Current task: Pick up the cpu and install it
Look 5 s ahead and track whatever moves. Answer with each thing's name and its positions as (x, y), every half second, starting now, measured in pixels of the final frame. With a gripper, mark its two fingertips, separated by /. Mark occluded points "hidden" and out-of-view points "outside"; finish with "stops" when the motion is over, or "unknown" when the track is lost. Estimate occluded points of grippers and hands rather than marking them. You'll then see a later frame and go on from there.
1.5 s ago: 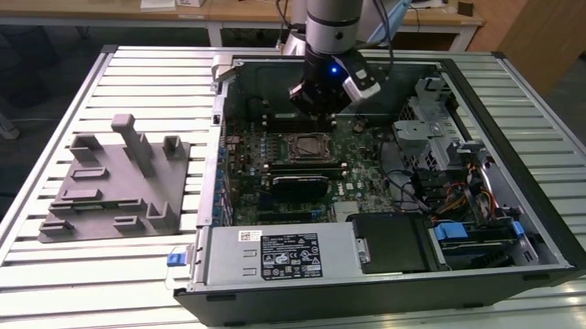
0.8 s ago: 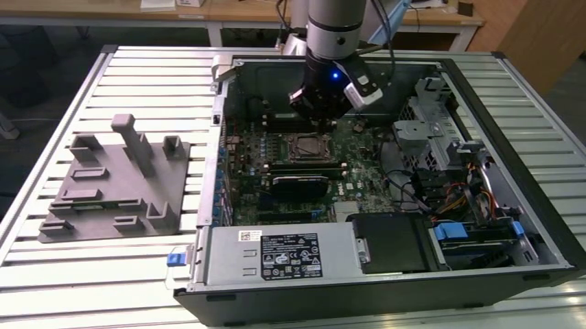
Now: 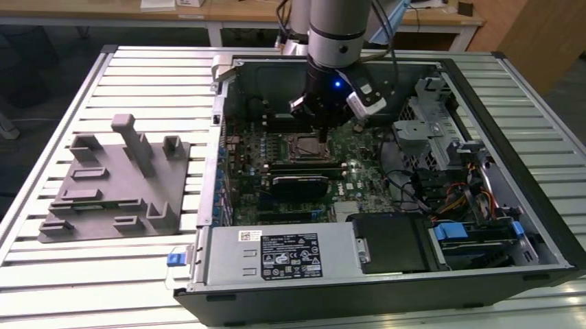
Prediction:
gripper: (320, 144)/(320, 144) (321, 148)/(321, 148) (320, 149)/(320, 149) (321, 153)/(321, 153) (320, 157)/(319, 157) (316, 158)/(315, 158) (315, 158)/(315, 158) (315, 158)/(315, 158) (315, 158)/(315, 158) (311, 159)/(310, 159) (308, 160)/(308, 160)

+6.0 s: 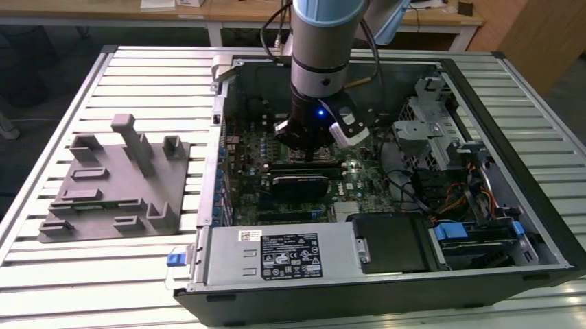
gripper: (307, 163)/(306, 163) (306, 162)/(306, 162) (306, 164)/(305, 164) (302, 164)/(302, 164) (298, 165)/(297, 165) (297, 165)/(296, 165) (296, 167)/(296, 167) (293, 168)/(293, 168) (291, 166)/(291, 166) stops

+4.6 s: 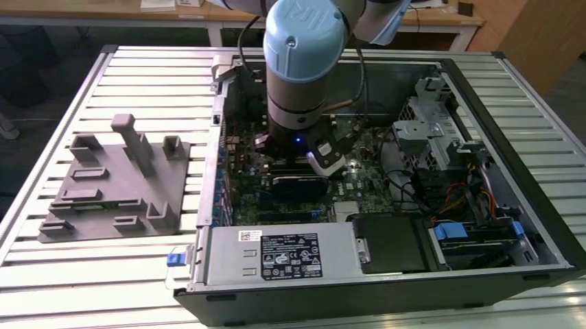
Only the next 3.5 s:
gripper: (289, 164)/(289, 164) (288, 163)/(288, 163) (287, 163)/(287, 163) (287, 163)/(286, 163) (287, 162)/(287, 162) (287, 157)/(287, 157) stops

